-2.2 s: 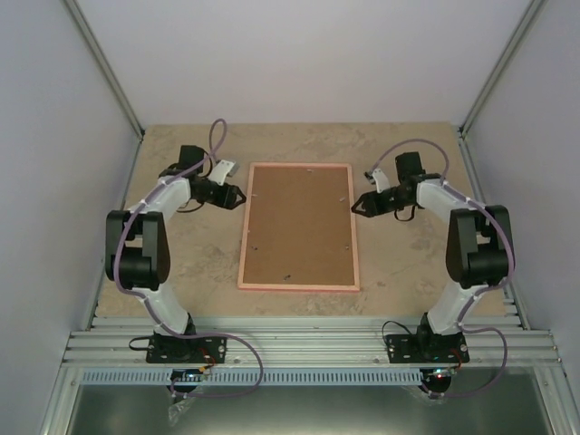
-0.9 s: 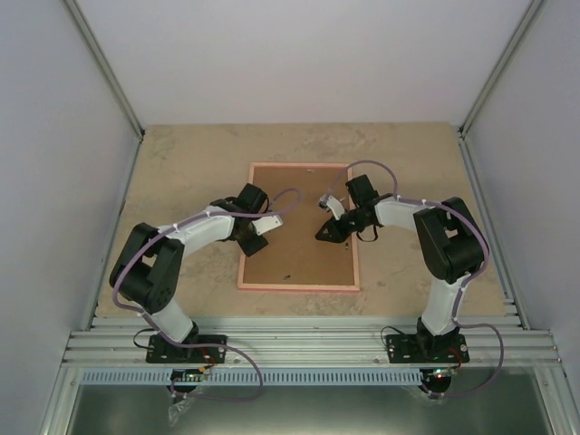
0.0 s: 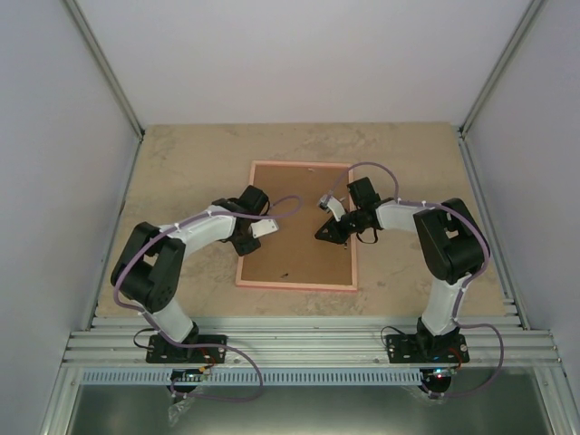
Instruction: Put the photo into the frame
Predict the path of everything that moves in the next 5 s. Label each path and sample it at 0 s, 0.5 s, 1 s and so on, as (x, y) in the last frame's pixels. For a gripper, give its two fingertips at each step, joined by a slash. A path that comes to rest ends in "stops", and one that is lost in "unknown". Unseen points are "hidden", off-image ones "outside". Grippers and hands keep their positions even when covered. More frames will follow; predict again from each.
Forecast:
pink picture frame with photo: (299, 226) (299, 226) (299, 226) (299, 226) (299, 226) (299, 226) (299, 226) (299, 226) (298, 230) (295, 238) (295, 240)
robot's left gripper: (243, 238)/(247, 246) (257, 222)/(268, 241) (272, 267)/(276, 294) (284, 273)/(284, 291) (286, 281)/(285, 288) (281, 264)/(282, 287) (252, 235)/(265, 254) (234, 222)/(252, 236) (231, 219)/(250, 233) stops
robot's right gripper: (317, 237)/(319, 234) (318, 235)/(321, 233) (319, 248)/(321, 245) (317, 248)/(318, 246) (317, 248)/(319, 246) (319, 242)/(322, 238) (337, 231)/(355, 217) (342, 242)/(362, 233) (345, 244)/(356, 241) (349, 239)/(355, 237) (334, 207)/(352, 199)

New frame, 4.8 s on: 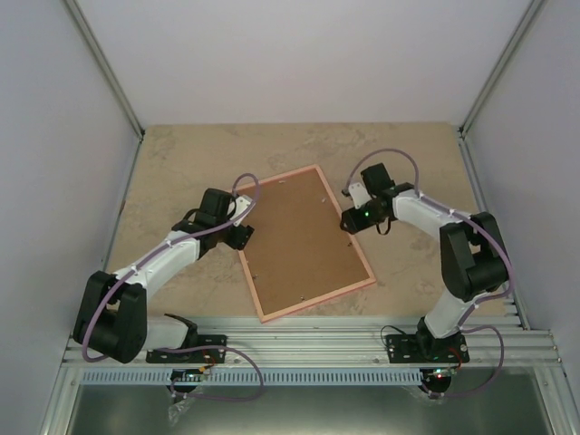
robot's left gripper: (231, 218)/(251, 232) (232, 212)/(252, 224) (230, 212)/(250, 224) (227, 212)/(248, 223) (228, 209)/(248, 221) (250, 170)/(269, 183) (269, 173)/(283, 184) (270, 178)/(279, 184) (272, 178)/(276, 181) (271, 178)/(278, 185) (279, 176)/(282, 182)
robot's right gripper: (342, 226)/(356, 220) (323, 192)/(343, 186) (322, 199)/(338, 195) (327, 198)/(335, 196) (329, 197)/(335, 195) (330, 200)/(339, 197) (334, 206)/(343, 203) stops

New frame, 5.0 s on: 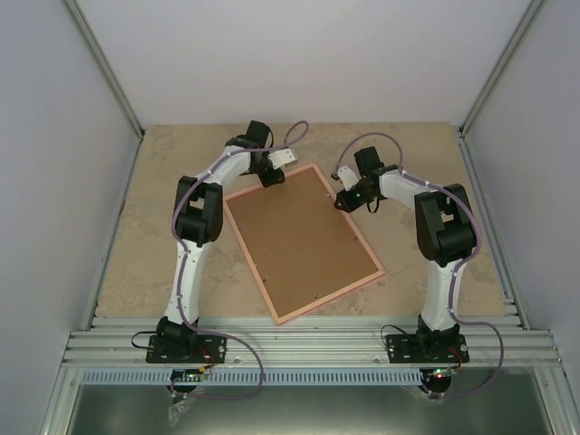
pink picture frame with photo: (301, 240) (303, 239) (310, 235) (309, 234) (309, 233) (309, 232) (310, 231) (310, 231) (310, 230) (308, 228) (305, 225)
robot's left gripper: (279, 176)/(282, 182) (279, 177)/(281, 180) (261, 172)/(269, 180) (252, 179)/(262, 189) (256, 176)/(266, 184) (262, 178)/(268, 184) (264, 178)/(269, 184) (265, 178)/(270, 183) (264, 178)/(269, 183) (264, 171)/(273, 179) (250, 161)/(265, 173)
robot's right gripper: (337, 206)/(342, 203) (338, 205)/(342, 202) (339, 195)/(345, 192) (335, 186)/(345, 180) (333, 190)/(341, 185) (333, 186)/(338, 184) (332, 186)/(337, 183) (331, 184)/(336, 182) (331, 183)/(334, 181) (330, 182)/(334, 180) (341, 187)/(346, 186)

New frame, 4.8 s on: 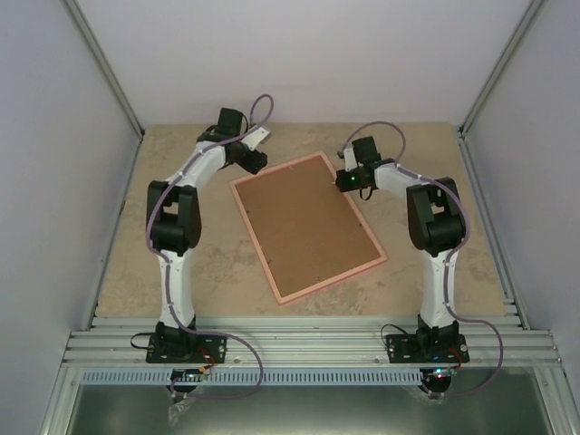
pink picture frame with photo: (305, 225) (305, 227) (304, 229) (305, 222) (308, 213) (310, 219) (313, 227) (314, 221) (333, 182) (355, 126) (309, 165)
robot's left gripper: (251, 153)/(266, 164) (270, 245)/(278, 263) (274, 290)/(275, 312) (268, 273)/(270, 283) (279, 269)/(280, 275) (279, 277)/(279, 281) (276, 283)/(276, 287) (274, 278)/(274, 286) (254, 199)/(273, 232) (187, 164)/(223, 171) (136, 150)/(174, 143)
robot's right gripper: (338, 183)/(342, 183) (342, 198)/(355, 198) (346, 189)/(366, 187) (349, 190)/(367, 187) (366, 194)/(384, 195) (358, 213)/(373, 220) (347, 216)/(351, 226) (350, 211)/(351, 215) (366, 164)/(368, 166) (376, 117)/(382, 113) (321, 171)/(324, 163)

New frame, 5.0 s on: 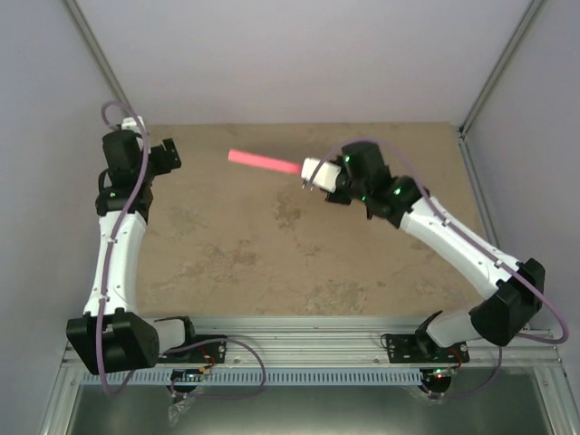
pink picture frame with photo: (304, 169) (311, 202) (308, 214) (307, 220) (307, 220) (307, 220) (307, 220) (306, 220) (302, 218) (298, 216) (299, 221)
robot's left gripper: (134, 150)/(172, 142) (130, 150)/(167, 140) (138, 155)/(174, 147) (162, 165)/(195, 163) (180, 171)/(208, 170) (221, 197)/(246, 209) (259, 255)/(269, 285) (260, 247)/(269, 279) (229, 223)/(246, 249) (218, 194)/(240, 214) (220, 192)/(244, 211)
robot's right gripper: (319, 176)/(322, 167) (310, 223)/(311, 213) (303, 265)/(303, 233) (307, 252)/(307, 216) (351, 225)/(362, 202) (345, 195)/(356, 177) (322, 168)/(333, 153) (323, 181)/(334, 168) (345, 202)/(354, 192) (351, 235)/(358, 225) (351, 250)/(358, 240)

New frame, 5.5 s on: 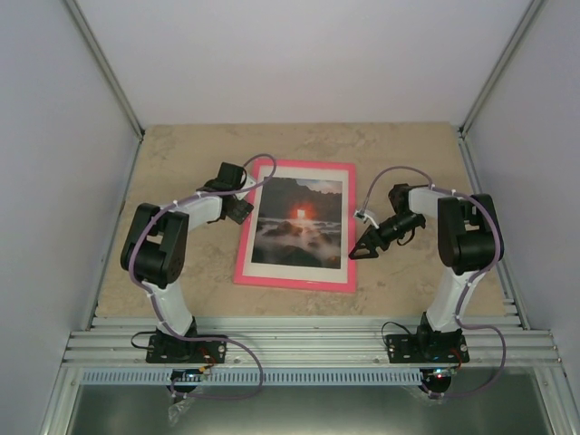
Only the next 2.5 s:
robot's left gripper: (221, 192)/(244, 211) (220, 202)/(243, 221) (221, 209)/(244, 228) (238, 227)/(258, 247) (231, 224)/(252, 243) (201, 170)/(230, 178)
robot's right gripper: (350, 257)/(356, 248) (349, 255)/(357, 248) (348, 249)/(357, 243) (345, 246)/(354, 238) (349, 241)/(358, 233) (364, 200)/(378, 187)

